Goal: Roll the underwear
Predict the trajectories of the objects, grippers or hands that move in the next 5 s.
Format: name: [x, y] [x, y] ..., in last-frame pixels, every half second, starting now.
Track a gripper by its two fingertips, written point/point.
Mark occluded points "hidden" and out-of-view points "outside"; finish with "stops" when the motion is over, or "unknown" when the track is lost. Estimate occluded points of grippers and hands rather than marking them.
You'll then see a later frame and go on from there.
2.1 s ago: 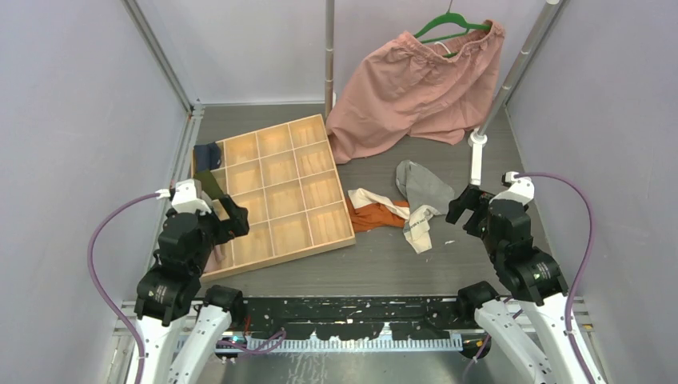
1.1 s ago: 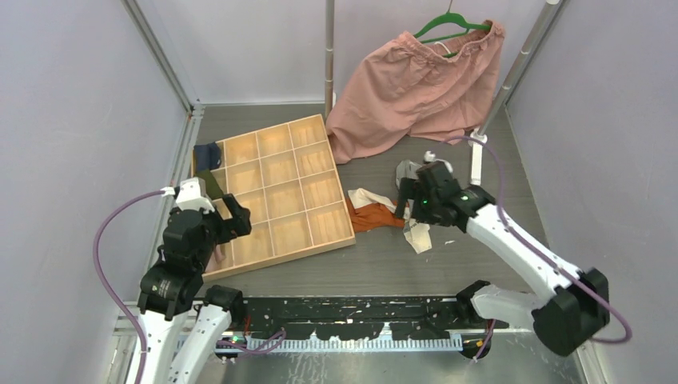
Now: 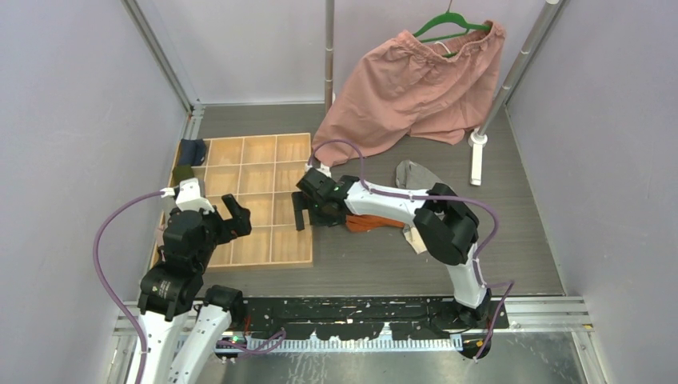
grey underwear with cream waistband: [423, 199] [423, 199] [423, 199] [423, 199] [423, 199] [423, 199] [433, 199] [462, 197] [493, 211] [503, 212] [505, 212]
wooden compartment tray: [237, 200] [237, 200] [234, 201] [226, 201] stops
robot's left gripper: [215, 218]/[248, 209] [215, 218]/[248, 209] [216, 217]/[249, 209] [216, 217]/[249, 209] [217, 217]/[250, 210] [237, 213]/[266, 208] [267, 214]/[293, 210] [307, 214]/[335, 217] [330, 208]/[358, 214] [337, 220]/[353, 223] [337, 228]/[337, 228]
robot's right gripper: [300, 229]/[328, 225] [286, 216]/[310, 217] [330, 203]/[359, 201] [314, 234]/[342, 227] [305, 227]/[333, 218] [416, 199]/[446, 207] [412, 208]/[419, 212] [467, 173]/[467, 173] [479, 172]/[495, 187] [437, 199]/[452, 212] [414, 217]/[433, 228]

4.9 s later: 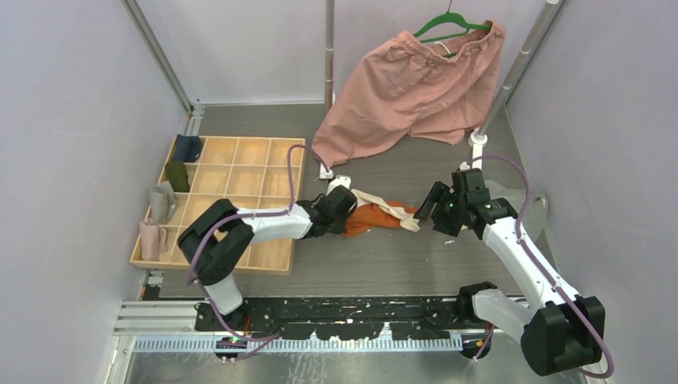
orange underwear with cream waistband: [376, 213] [363, 223] [362, 223] [363, 223] [366, 223] [366, 221] [371, 214] [377, 213] [388, 209] [402, 196] [387, 232]
robot's left gripper: [340, 225]/[340, 225] [317, 238]/[333, 241] [312, 216]/[332, 218] [319, 212]/[338, 214] [330, 214]/[342, 215] [340, 212]/[340, 212] [336, 188]/[336, 188] [323, 189]/[323, 189] [329, 181]/[329, 181] [370, 155]/[372, 156] [324, 181]/[348, 186]
robot's right gripper: [415, 216]/[432, 227] [397, 228]/[416, 237] [398, 226]/[413, 233] [406, 227]/[406, 227] [416, 227]/[416, 227] [417, 229]/[417, 229] [426, 218]/[426, 218] [439, 215]/[439, 215] [453, 200]/[453, 200] [438, 208]/[438, 208] [369, 257]/[387, 259]

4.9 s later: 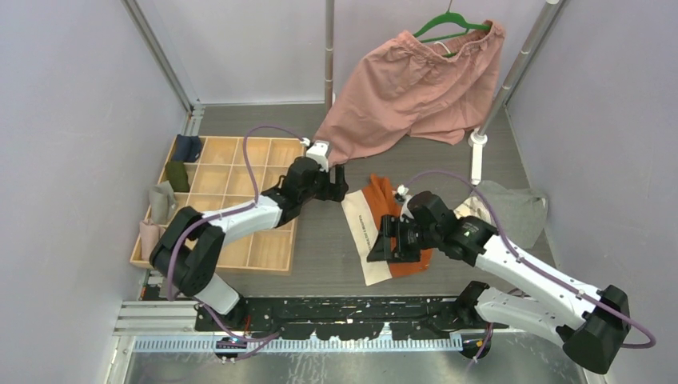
orange underwear with cream waistband: [387, 232] [387, 232] [386, 232] [383, 231] [383, 230] [381, 230] [372, 231] [369, 231] [372, 232] stops
robot's left gripper: [325, 181]/[348, 186] [360, 239]/[373, 246] [372, 262]/[372, 262] [331, 247]/[331, 248] [357, 241]/[357, 241] [365, 264]/[365, 264] [334, 261]/[334, 261] [320, 244]/[321, 244] [334, 227]/[334, 227] [336, 221]/[336, 221] [351, 191]/[358, 192]
robot's right gripper: [368, 258]/[386, 260] [412, 214]/[427, 218] [420, 218]/[434, 222] [415, 218]/[429, 221] [412, 217]/[426, 220] [400, 214]/[421, 219] [379, 204]/[386, 206] [388, 214]/[389, 215] [404, 245]/[407, 246] [407, 199]/[424, 205] [423, 202]/[441, 210]

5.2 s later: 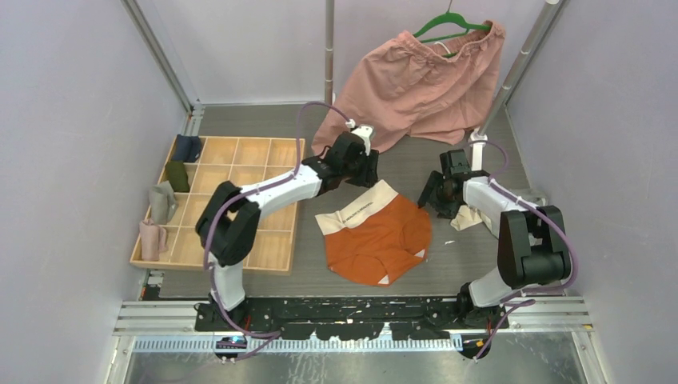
orange underwear with cream waistband: [374, 233] [374, 234] [374, 234] [374, 234] [374, 234] [380, 232] [390, 228] [395, 224] [396, 221] [393, 221] [390, 225]
robot's left gripper: [364, 176]/[378, 180] [372, 179]/[390, 186] [373, 180]/[389, 187] [376, 180]/[390, 186] [383, 181]/[387, 183] [388, 182]/[388, 182] [400, 176]/[401, 176] [410, 162]/[410, 162] [406, 157]/[406, 157] [387, 157]/[387, 157] [370, 170]/[370, 170]
robot's right gripper: [420, 207]/[437, 215] [421, 210]/[431, 215] [424, 212]/[428, 215] [425, 214]/[425, 214] [425, 214]/[425, 214] [426, 214]/[426, 214] [447, 203]/[447, 203] [455, 203]/[455, 203] [450, 199]/[450, 199] [409, 213]/[409, 213] [394, 222]/[394, 222]

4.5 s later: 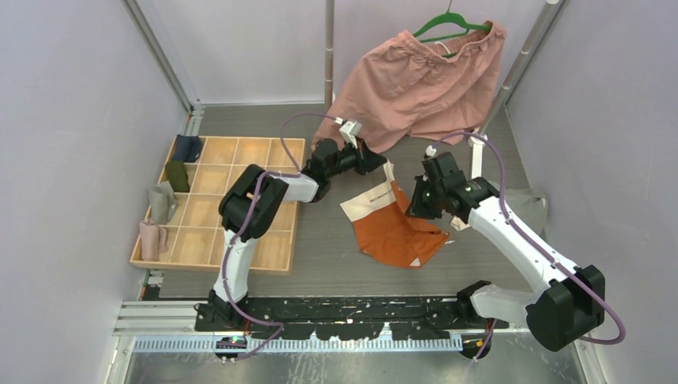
robot's left gripper: [386, 158]/[386, 158] [369, 170]/[370, 170] [363, 171]/[363, 171] [357, 177]/[357, 177] [352, 181]/[353, 182] [344, 178]/[347, 179] [342, 178]/[347, 178] [342, 197]/[348, 196] [345, 197]/[351, 196] stops
robot's right gripper: [407, 214]/[407, 214] [392, 222]/[392, 222] [382, 230]/[382, 230] [378, 234]/[378, 234] [375, 236]/[375, 236] [376, 239]/[376, 239] [370, 235]/[381, 236] [381, 234]/[392, 235] [384, 234]/[396, 235] [387, 235]/[399, 236] [399, 244]/[403, 244]

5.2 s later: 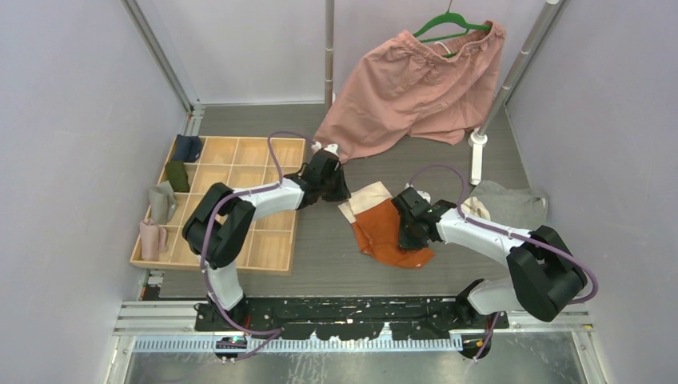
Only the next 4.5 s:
robot's left gripper: [350, 195]/[350, 195] [341, 206]/[341, 206] [338, 202]/[338, 202] [332, 210]/[332, 210] [329, 217]/[329, 217] [330, 217]/[330, 217] [330, 217]/[330, 217] [330, 217]/[330, 217] [332, 213]/[332, 213] [330, 225]/[331, 225]
robot's right gripper: [401, 248]/[404, 248] [401, 247]/[405, 248] [403, 248]/[406, 248] [403, 248]/[405, 248] [394, 241]/[406, 243] [364, 251]/[381, 247] [360, 251]/[375, 245] [366, 247]/[366, 247] [373, 232]/[373, 232] [378, 239]/[378, 239]

